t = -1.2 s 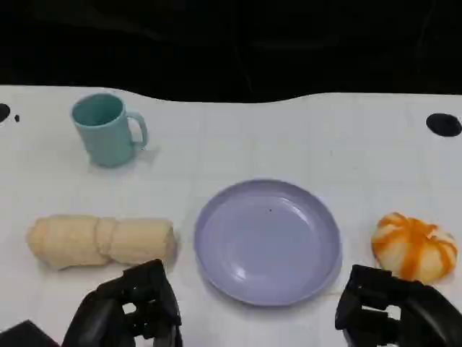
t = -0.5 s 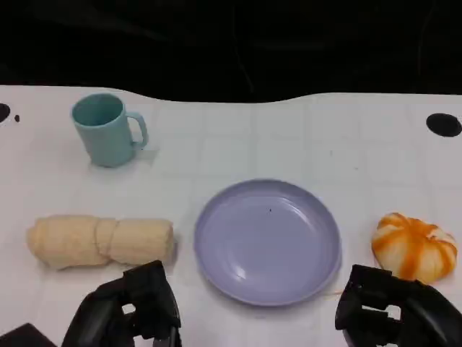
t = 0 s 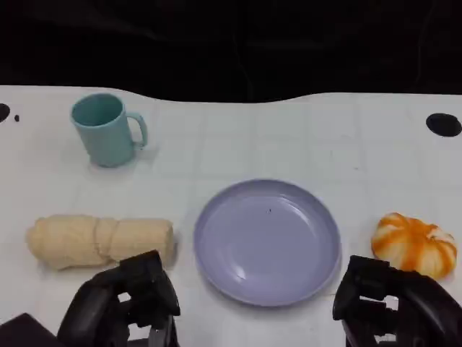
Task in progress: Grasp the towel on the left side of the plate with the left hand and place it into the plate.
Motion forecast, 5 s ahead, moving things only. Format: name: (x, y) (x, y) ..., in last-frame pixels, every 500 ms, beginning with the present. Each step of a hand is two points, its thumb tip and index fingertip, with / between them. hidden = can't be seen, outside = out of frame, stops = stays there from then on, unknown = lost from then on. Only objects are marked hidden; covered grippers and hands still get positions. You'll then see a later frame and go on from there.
rolled beige towel: (100, 241) (100, 241) (100, 241) (100, 241) (100, 241) (99, 239) (115, 222) (179, 199) (241, 207) (250, 223) (260, 239)
left robot hand: (160, 329)/(177, 312) (142, 306)/(158, 255) (124, 284)/(139, 198) (115, 274)/(132, 188) (109, 271)/(132, 208) (118, 265)/(134, 212) (141, 246)/(149, 195) (199, 226)/(211, 173) (255, 232)/(276, 174) (260, 239)/(288, 170) (265, 247)/(300, 166)
right robot hand: (349, 327)/(336, 317) (348, 326)/(332, 317) (346, 326)/(329, 317) (346, 326)/(328, 318) (346, 327)/(328, 319) (345, 328)/(327, 320) (344, 328)/(326, 320) (342, 327)/(325, 320) (342, 328)/(324, 321) stops

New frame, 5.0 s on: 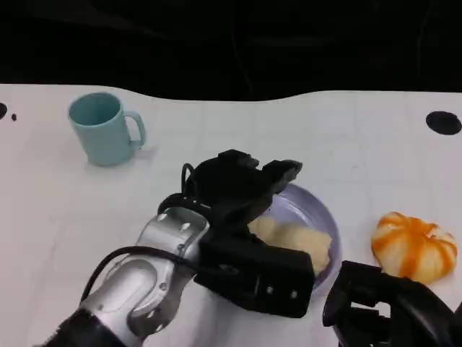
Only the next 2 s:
left robot hand: (265, 247)/(300, 166) (235, 240)/(265, 203) (199, 260)/(224, 246) (154, 321)/(175, 298) (155, 307)/(168, 293)
right robot hand: (343, 330)/(326, 323) (342, 327)/(325, 320) (343, 324)/(326, 316) (348, 320)/(332, 311) (350, 322)/(335, 312)

